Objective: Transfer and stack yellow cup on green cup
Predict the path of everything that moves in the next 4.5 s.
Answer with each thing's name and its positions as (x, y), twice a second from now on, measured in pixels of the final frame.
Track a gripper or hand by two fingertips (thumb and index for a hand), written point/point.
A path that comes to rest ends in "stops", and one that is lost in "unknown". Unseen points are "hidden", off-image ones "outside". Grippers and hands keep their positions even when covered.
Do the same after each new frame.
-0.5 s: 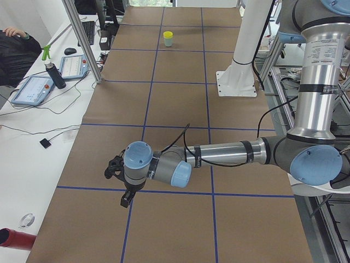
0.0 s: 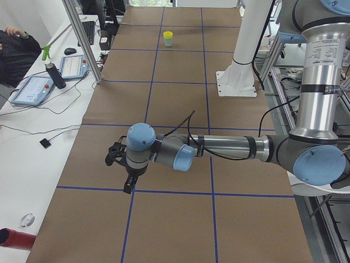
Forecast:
human hand on the left: outside outside (36, 54)/(38, 58) (25, 39)/(24, 44) (13, 25)/(9, 30) (17, 43)/(16, 47) (23, 63)/(25, 66) (25, 68)/(27, 70) stops
human hand on the right: (3, 30)/(8, 34) (4, 31)/(8, 35) (5, 31)/(9, 36) (6, 32)/(8, 36) (7, 33)/(8, 36) (11, 45)/(12, 49) (15, 59)/(17, 64) (16, 62)/(19, 67) stops
robot's left gripper: (130, 189)/(139, 170) (137, 185)/(145, 166) (138, 185)/(145, 166) stops

